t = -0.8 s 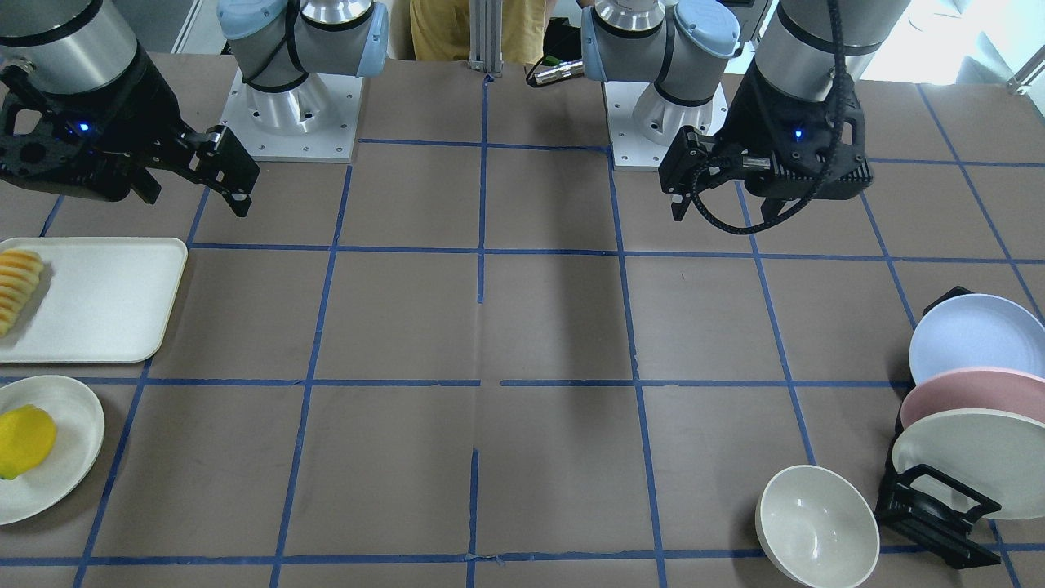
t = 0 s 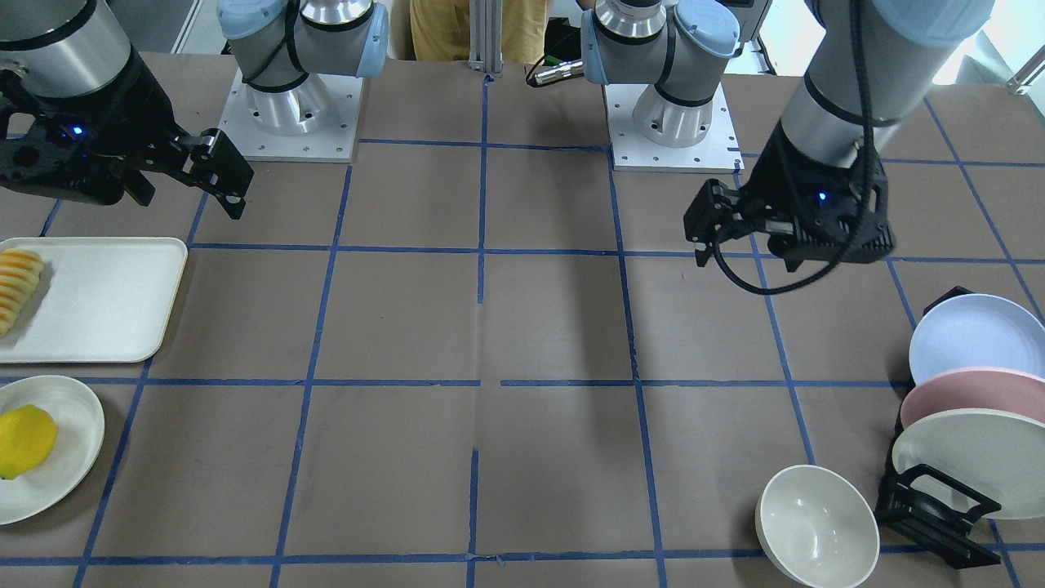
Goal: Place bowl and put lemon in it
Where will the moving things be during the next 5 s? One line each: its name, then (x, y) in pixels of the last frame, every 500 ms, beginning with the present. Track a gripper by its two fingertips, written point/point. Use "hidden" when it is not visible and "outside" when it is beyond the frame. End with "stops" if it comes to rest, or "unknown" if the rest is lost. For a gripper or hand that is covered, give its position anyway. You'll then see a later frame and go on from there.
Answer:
white bowl: (816, 526) (816, 526) (816, 526) (816, 526) (816, 526) (813, 522) (808, 518) (797, 505) (781, 486) (682, 446) (577, 405)
yellow lemon: (21, 441) (21, 441) (21, 441) (21, 441) (21, 441) (23, 440) (25, 438) (29, 415) (80, 384) (157, 374) (234, 366)
robot's left gripper: (783, 265)/(703, 260) (870, 381)/(799, 383) (872, 461)/(807, 463) (872, 495)/(811, 495) (862, 507)/(809, 506) (850, 516)/(817, 516) (842, 520)/(832, 520) (843, 510)/(843, 510) (825, 489)/(825, 489) (718, 454)/(718, 454) (588, 399)/(588, 399)
robot's right gripper: (239, 213)/(155, 200) (204, 237)/(123, 222) (91, 316)/(14, 303) (42, 393)/outside (41, 440)/outside (63, 447)/outside (59, 444)/(12, 440) (43, 423)/outside (106, 394)/(62, 386) (206, 383)/(160, 372) (274, 377)/(229, 362)

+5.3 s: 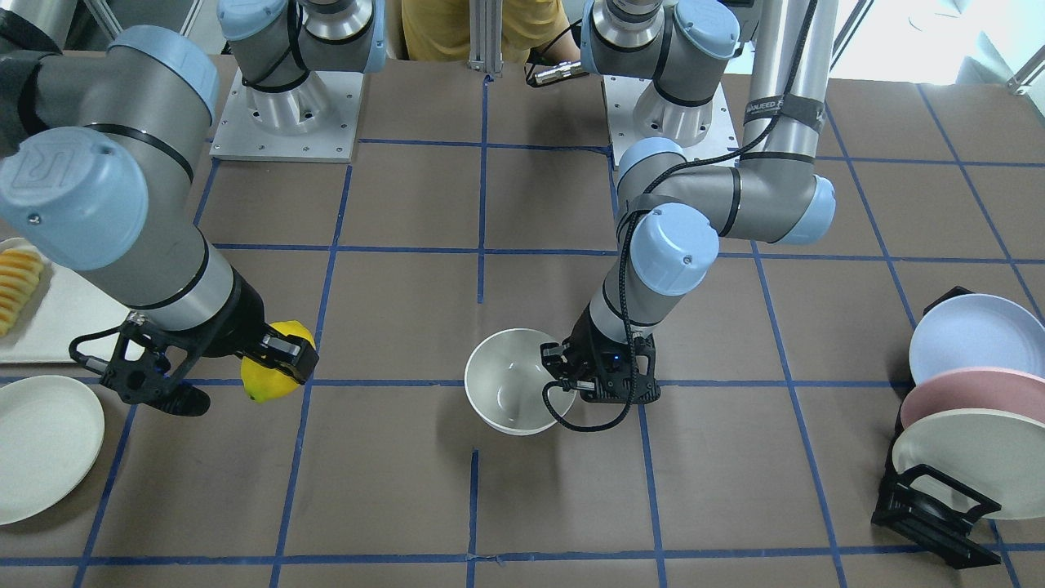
white bowl: (519, 382) (508, 380) (497, 378) stops
yellow lemon: (276, 361) (325, 371) (374, 381) (426, 385) (481, 384) (489, 382) stops
robot's left gripper: (567, 385)/(567, 385) (541, 380)/(541, 380) (551, 373)/(525, 373) (645, 340)/(575, 338) (724, 272)/(646, 268) (731, 258)/(652, 253) stops
robot's right gripper: (303, 374)/(259, 358) (360, 389)/(316, 373) (401, 391)/(358, 376) (449, 393)/(406, 381) (507, 392)/(465, 385) (511, 381)/(471, 376) (509, 380)/(470, 376) (515, 379)/(459, 372) (477, 366)/(408, 358) (323, 304)/(245, 296) (248, 238)/(168, 228)

